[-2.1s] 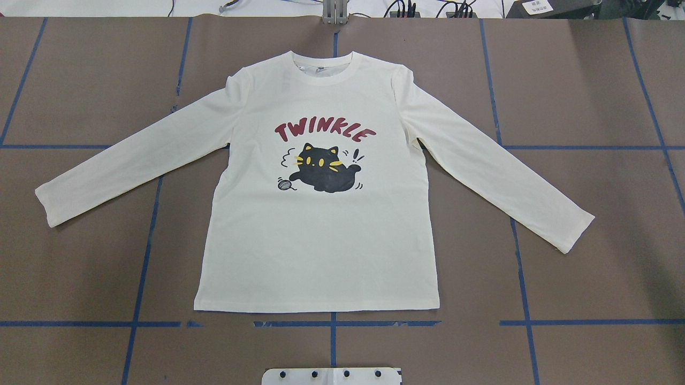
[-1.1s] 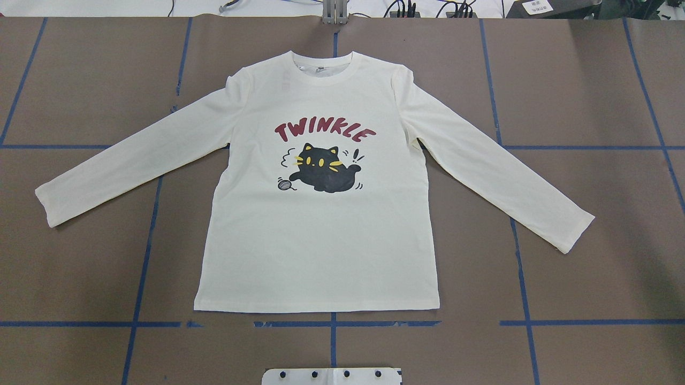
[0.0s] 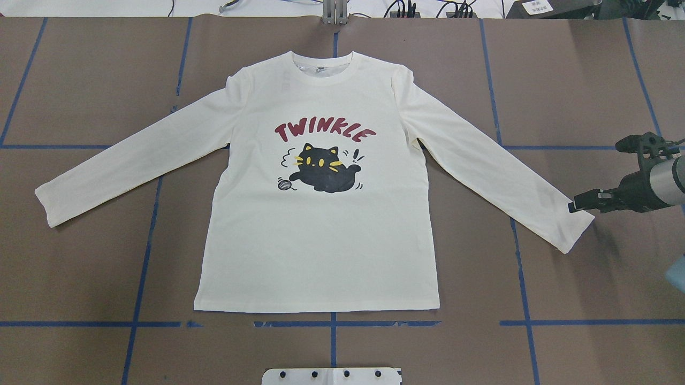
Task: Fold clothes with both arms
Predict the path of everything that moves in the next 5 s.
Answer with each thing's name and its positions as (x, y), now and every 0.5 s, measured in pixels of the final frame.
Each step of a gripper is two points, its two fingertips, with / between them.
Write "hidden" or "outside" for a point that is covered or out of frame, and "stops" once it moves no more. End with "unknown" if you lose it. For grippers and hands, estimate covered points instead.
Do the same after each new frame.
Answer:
white long-sleeve shirt: (320, 182) (320, 182) (320, 182) (315, 181) (303, 182) stops
robot's left gripper: outside outside outside outside outside outside outside outside/(18, 175) (18, 189)/(45, 187) (32, 196)/(53, 196) (52, 190)/(53, 190)
robot's right gripper: (570, 208)/(599, 208) (577, 215)/(597, 215) (585, 216)/(586, 216) (500, 163)/(501, 163) (345, 106)/(346, 106) (219, 136)/(227, 138) (205, 118)/(243, 131) (312, 97)/(351, 117) (389, 99)/(426, 116) (395, 101)/(432, 117) (397, 102)/(434, 118)

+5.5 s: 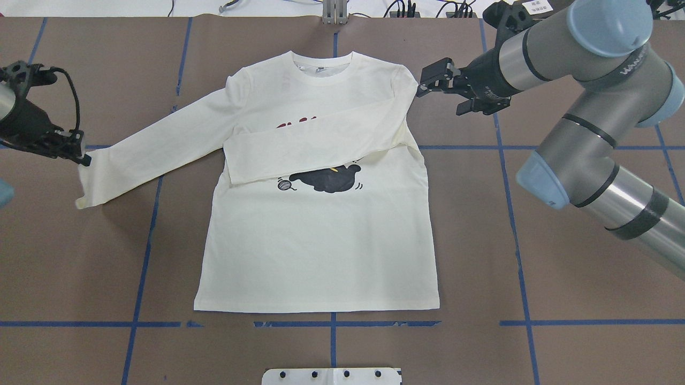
white long-sleeve shirt: (301, 184) (309, 186) (316, 189) (322, 190) stops
robot's left gripper: (93, 163)/(93, 163) (241, 124)/(242, 124) (396, 155)/(397, 154) (381, 160)/(402, 152) (274, 141)/(307, 128) (236, 142)/(269, 130) (232, 144)/(266, 131) (232, 143)/(266, 129) (226, 159)/(260, 143) (205, 256)/(237, 241) (187, 286)/(216, 273)
robot's right gripper: (422, 93)/(458, 109) (512, 77)/(546, 91) (539, 73)/(572, 88) (529, 80)/(562, 94) (460, 157)/(496, 172) (407, 257)/(443, 272) (414, 298)/(442, 311) (428, 304)/(440, 310) (433, 306)/(434, 306) stops

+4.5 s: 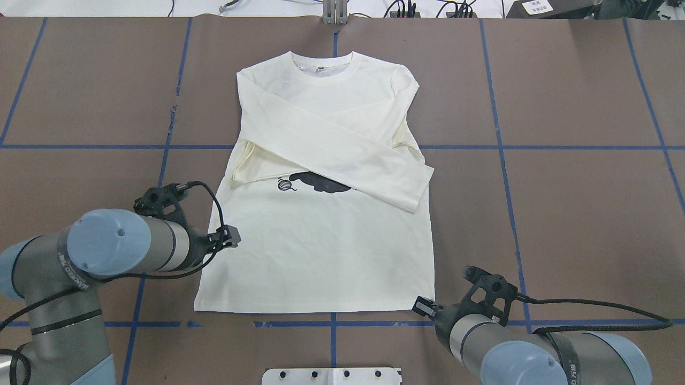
white long-sleeve shirt: (322, 190) (322, 190) (322, 190) (322, 190) (322, 193) (323, 199) (330, 222) (333, 207) (330, 180) (330, 164) (332, 157)
robot's left gripper: (204, 258)/(236, 243) (186, 286)/(216, 274) (190, 297)/(215, 286) (191, 309)/(213, 300) (192, 313)/(211, 305) (204, 312)/(204, 312) (210, 351)/(210, 350) (214, 291)/(215, 290) (215, 195)/(216, 195) (216, 147)/(217, 147) (227, 122)/(228, 122)
robot's right gripper: (430, 305)/(430, 306) (429, 306)/(430, 306) (429, 306)/(430, 306) (430, 306)/(431, 306) (430, 306)/(431, 307) (430, 306)/(431, 307) (462, 332)/(462, 333) (460, 286)/(461, 286) (429, 189)/(429, 189) (434, 134)/(435, 135) (439, 119)/(439, 119)

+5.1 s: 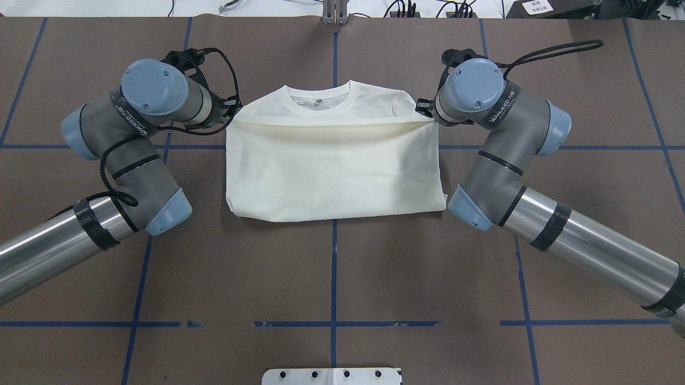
white long-sleeve shirt: (333, 156) (331, 155) (329, 153) (326, 152) (326, 152) (326, 152) (328, 152) (339, 159) (380, 210) (403, 250) (402, 251)
robot's left gripper: (227, 121)/(227, 121) (224, 117)/(224, 116) (219, 112)/(228, 108) (215, 105)/(233, 98) (212, 107)/(231, 99) (211, 108)/(230, 101) (211, 108)/(230, 100) (212, 107)/(231, 100) (216, 106)/(235, 98) (224, 133)/(247, 123) (250, 215)/(276, 199)
robot's right gripper: (438, 118)/(438, 118) (428, 110)/(429, 110) (419, 104)/(423, 106) (434, 132)/(453, 138) (426, 187)/(456, 199) (417, 189)/(443, 200) (429, 193)/(441, 198) (451, 205)/(451, 205) (462, 294)/(463, 294) outside (435, 321)/(478, 338)

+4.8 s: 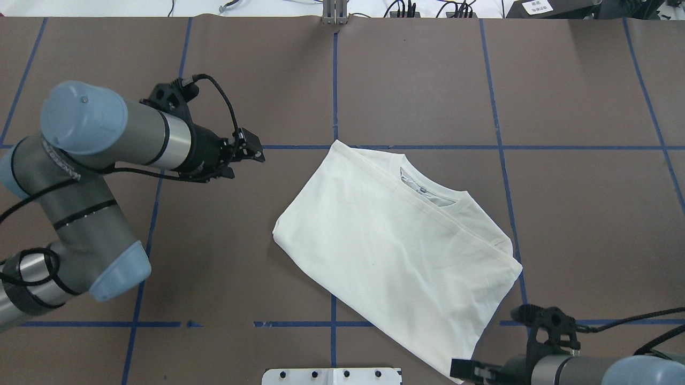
white long-sleeve shirt: (402, 251) (402, 251) (402, 251) (395, 248) (387, 244) (377, 238) (353, 199) (342, 181) stops
robot's left gripper: (237, 173)/(262, 160) (264, 253)/(288, 239) (270, 257)/(289, 246) (273, 245)/(287, 238) (274, 238)/(281, 235) (265, 191)/(265, 190) (277, 110)/(278, 109) (292, 71)/(294, 70) (273, 90)/(293, 79) (268, 96)/(288, 85) (269, 97)/(289, 85)
robot's right gripper: (455, 373)/(496, 384) (428, 271)/(468, 292) (430, 262)/(469, 283) (433, 262)/(472, 283) (433, 262)/(472, 283) (430, 261)/(469, 282) (424, 257)/(463, 279) (396, 252)/(433, 274) (382, 249)/(417, 271) (385, 246)/(415, 267) (383, 244)/(412, 264)

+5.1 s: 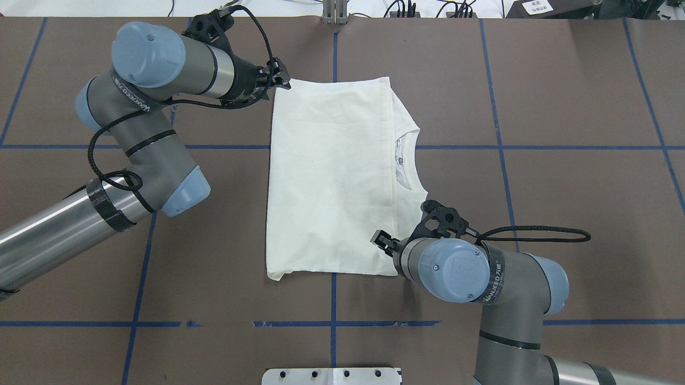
robot's left gripper: (269, 97)/(289, 85) (269, 97)/(289, 85) (269, 97)/(289, 85) (267, 98)/(286, 86) (266, 98)/(286, 87) (266, 98)/(286, 87) (254, 159)/(275, 145) (256, 235)/(280, 219) (268, 268)/(289, 254) (275, 285)/(288, 276) (279, 282)/(281, 281)
robot's right gripper: (382, 244)/(412, 263) (382, 245)/(412, 262) (381, 245)/(409, 262) (383, 245)/(410, 261) (389, 250)/(405, 259) (395, 254)/(396, 254) (398, 253)/(398, 253) (404, 255)/(405, 256) stops

